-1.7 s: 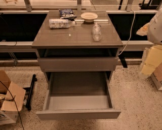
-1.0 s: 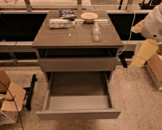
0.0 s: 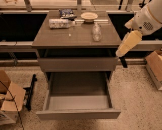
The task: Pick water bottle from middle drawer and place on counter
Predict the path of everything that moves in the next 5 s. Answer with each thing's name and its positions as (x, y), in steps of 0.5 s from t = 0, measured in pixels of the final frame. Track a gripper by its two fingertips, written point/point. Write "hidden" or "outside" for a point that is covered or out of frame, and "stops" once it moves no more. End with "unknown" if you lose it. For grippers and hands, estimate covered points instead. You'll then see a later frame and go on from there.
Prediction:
clear water bottle: (97, 32) (97, 32) (97, 32) (97, 32) (97, 32) (97, 32) (97, 32) (96, 31) (94, 30) (95, 28) (95, 25)
robot gripper with yellow fingers: (118, 55)/(119, 50) (111, 51)/(113, 47) (105, 47)/(107, 44) (102, 48)/(104, 45) (97, 46)/(99, 42) (94, 42)/(97, 38) (92, 39)/(95, 35) (89, 37)/(93, 32) (89, 35)/(94, 31) (92, 33)/(97, 28) (94, 30)/(99, 25)

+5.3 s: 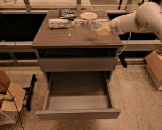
clear water bottle: (96, 26) (93, 35) (90, 51) (88, 64) (85, 70) (81, 78) (79, 87) (78, 88) (78, 90) (79, 91) (80, 94)
robot gripper with yellow fingers: (97, 32)/(102, 25) (98, 42)/(102, 32) (98, 57)/(100, 46) (96, 69)/(98, 59) (94, 74)/(95, 64) (90, 82)/(90, 73) (88, 89)/(87, 82) (86, 91)/(86, 83) (86, 93)/(86, 85) (86, 95)/(86, 88) (87, 99)/(87, 92)

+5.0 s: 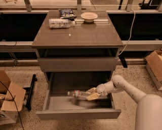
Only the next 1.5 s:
clear water bottle: (80, 94) (80, 95) (82, 100) (85, 105)
robot gripper with yellow fingers: (87, 99)/(87, 92) (87, 99)/(87, 93) (87, 101)/(86, 93) (87, 103)/(85, 92)

